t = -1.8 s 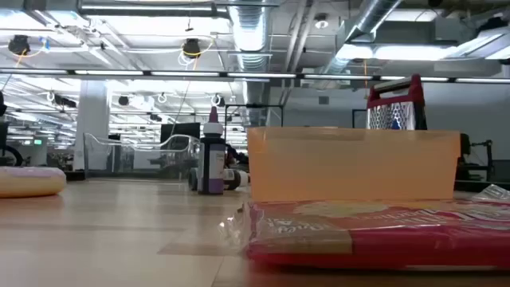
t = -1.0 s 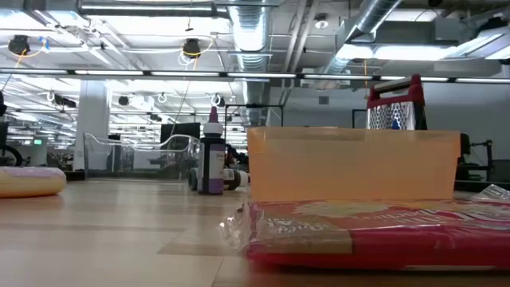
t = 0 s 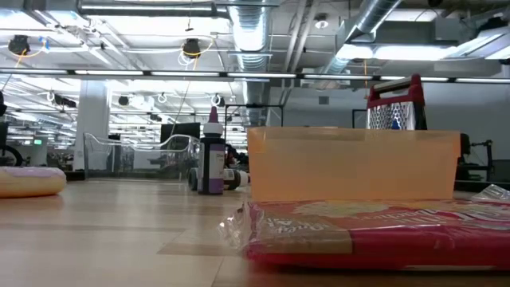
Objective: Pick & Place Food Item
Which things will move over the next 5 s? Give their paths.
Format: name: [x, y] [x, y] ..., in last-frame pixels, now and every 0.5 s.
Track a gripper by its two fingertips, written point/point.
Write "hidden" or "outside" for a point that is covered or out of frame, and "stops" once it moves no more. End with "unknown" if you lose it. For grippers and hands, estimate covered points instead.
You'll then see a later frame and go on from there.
robot's left gripper: outside outside outside outside outside outside outside outside outside outside [160, 4]/outside

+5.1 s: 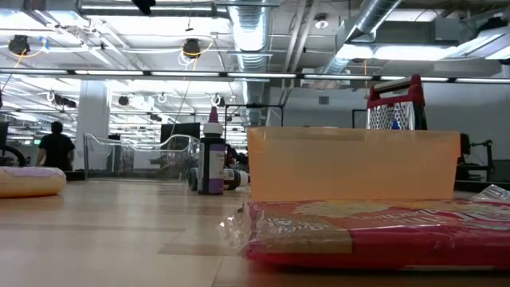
toy donut with lilac icing: [20, 182] [20, 182] [20, 182] [20, 182] [21, 181] [11, 182] [19, 159] [4, 154] [2, 124] hidden hidden
robot's left gripper: [146, 17]/[149, 7] [56, 73]/[33, 71] [71, 109]/[37, 100] [44, 148]/outside [45, 173]/[4, 178] [28, 181]/outside [39, 164]/[2, 151] outside outside outside outside

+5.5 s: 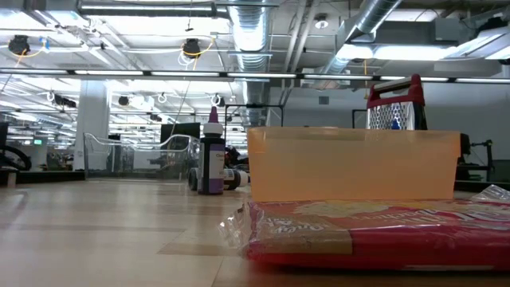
robot's left gripper: outside outside outside outside outside outside outside outside outside [11, 80]/[7, 47] [195, 8]/outside

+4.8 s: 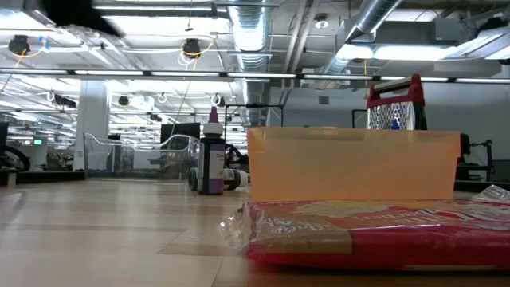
robot's left gripper: [131, 32]/outside [230, 27]/[243, 1] [247, 65]/[256, 57] [279, 56]/[289, 58] [280, 35]/[297, 29] [259, 65]/[272, 63] [249, 123]/[259, 125] [272, 125]/[270, 124] [265, 153]/[253, 158] [265, 154]/[256, 158] [266, 165]/[257, 169]

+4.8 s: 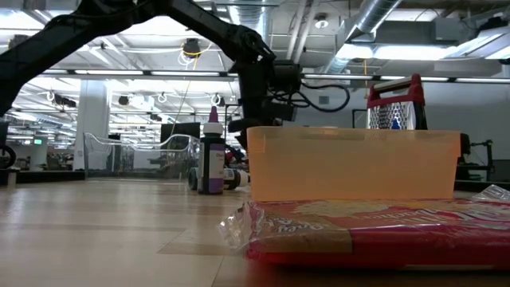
robot's left gripper: [265, 162]/[256, 166] [266, 166]/[258, 169] [269, 168]/[262, 170] [267, 169]/[262, 169] [267, 169]/[263, 169] [266, 169]/[261, 169] [259, 150]/[255, 151] [240, 17]/[239, 7] outside outside [189, 2]/outside
robot's right gripper: outside outside outside outside outside outside outside outside [333, 49]/[332, 52] [307, 124]/[305, 124] [296, 153]/[292, 151]

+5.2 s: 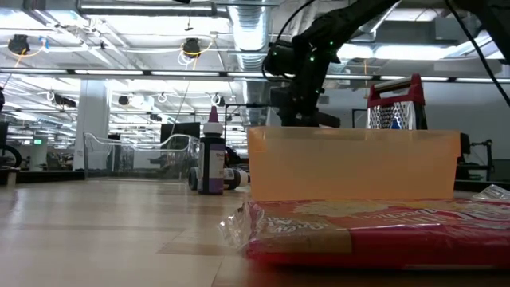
robot's left gripper: [189, 2]/outside [180, 5]/outside [170, 23]/[160, 13] [163, 28]/[152, 19] [166, 23]/[156, 12] [165, 23]/[155, 12] [165, 21]/[153, 9] [165, 20]/[152, 6] stops
robot's right gripper: [290, 148]/[284, 145] [278, 139]/[269, 131] [275, 132]/[271, 117] [275, 143]/[266, 131] [266, 157]/[264, 148] [265, 166]/[271, 164] [266, 160]/[278, 161] [268, 162]/[281, 165] [268, 163]/[283, 169] [270, 174]/[286, 181] [265, 168]/[281, 175]

